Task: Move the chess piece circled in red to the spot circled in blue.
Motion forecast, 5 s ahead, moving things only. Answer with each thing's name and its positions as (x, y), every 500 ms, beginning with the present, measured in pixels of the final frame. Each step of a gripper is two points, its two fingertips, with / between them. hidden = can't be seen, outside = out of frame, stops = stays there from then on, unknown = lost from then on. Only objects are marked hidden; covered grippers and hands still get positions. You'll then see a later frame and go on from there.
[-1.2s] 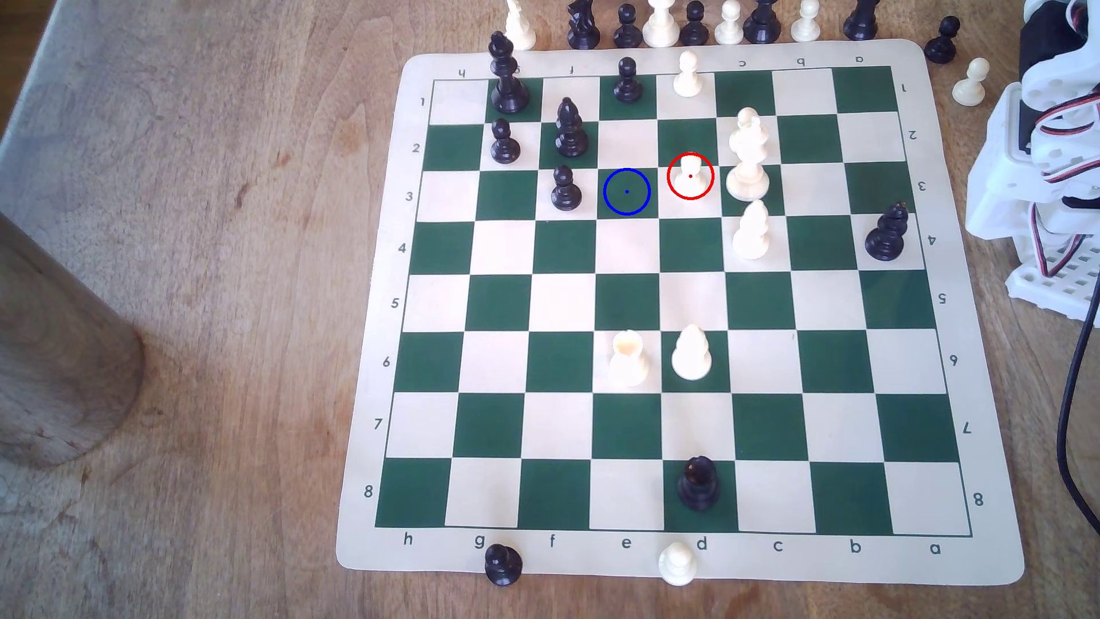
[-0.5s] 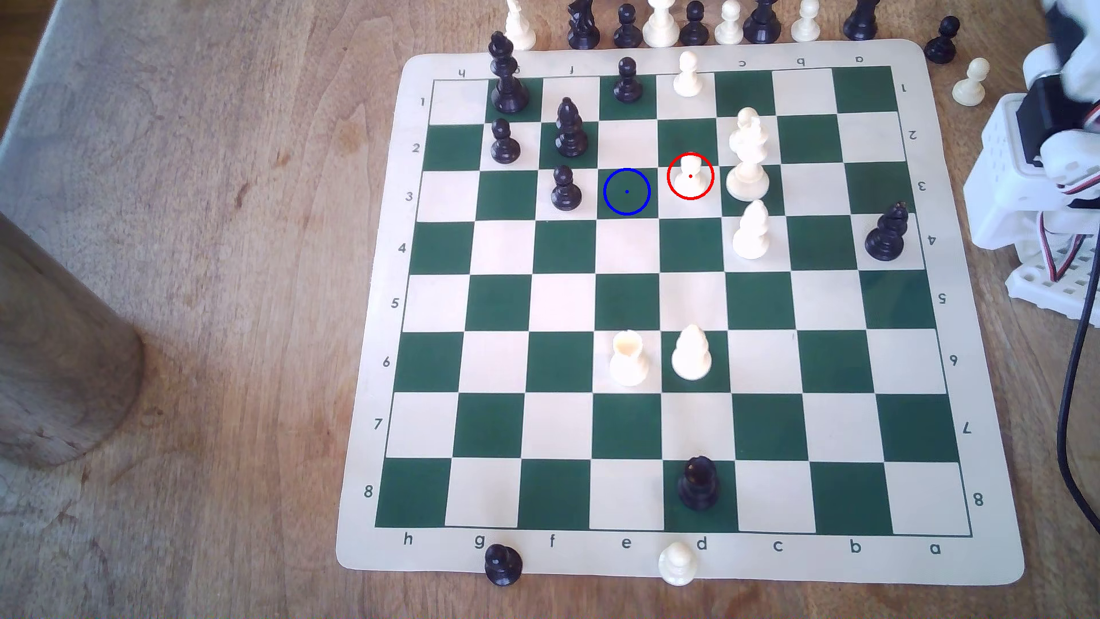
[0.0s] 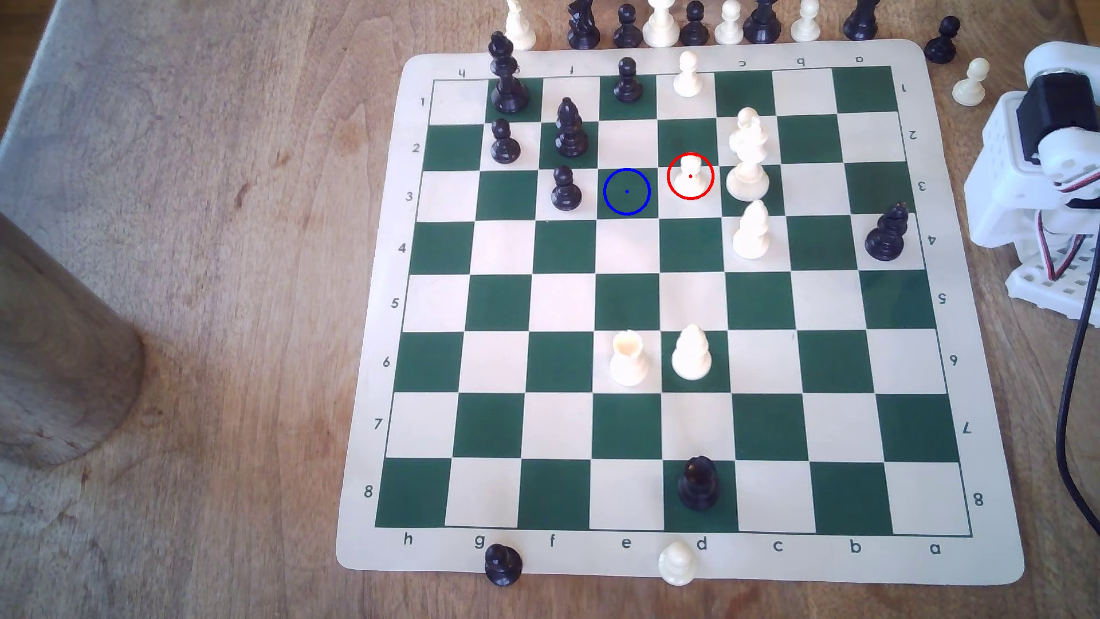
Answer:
gripper: outside (800, 41)/(800, 45) (792, 114)/(792, 125) (729, 150)/(729, 172) (685, 146)/(683, 167) (683, 145)/(682, 165) (664, 152)/(662, 172) (672, 149)/(670, 170) (679, 162)/(677, 180) (681, 164)/(680, 171) (677, 130)/(676, 138)

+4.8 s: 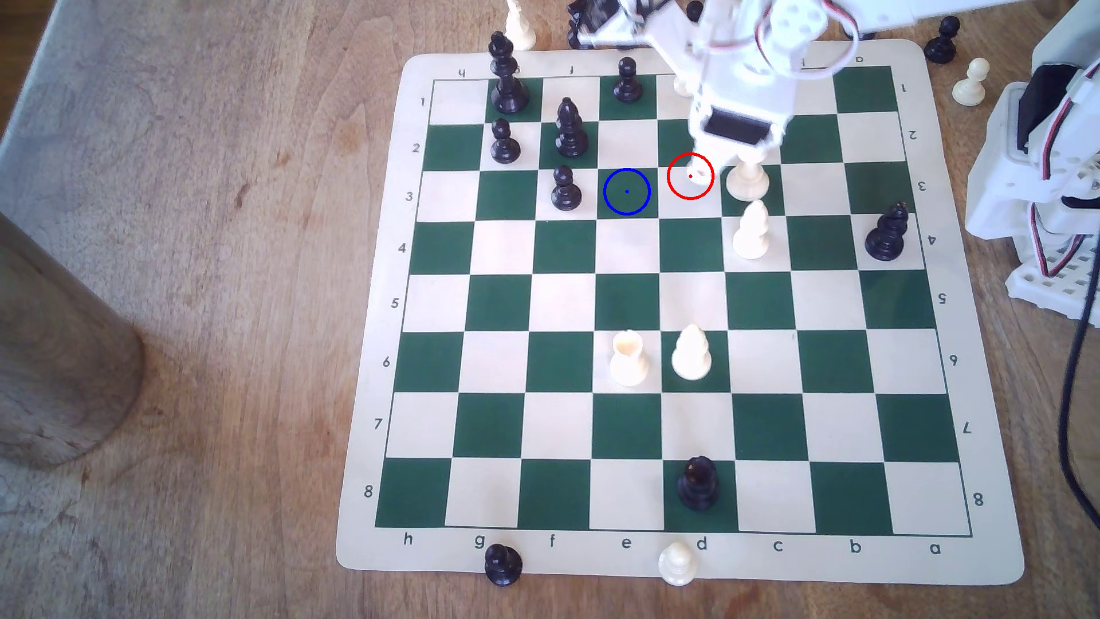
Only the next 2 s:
white pawn: (696, 165) (649, 169) (628, 172) (622, 179) (624, 182)
gripper: (693, 154)/(692, 162) (645, 140)/(644, 148) (614, 163)/(614, 171) (609, 171)/(609, 179) (616, 174)/(616, 181)

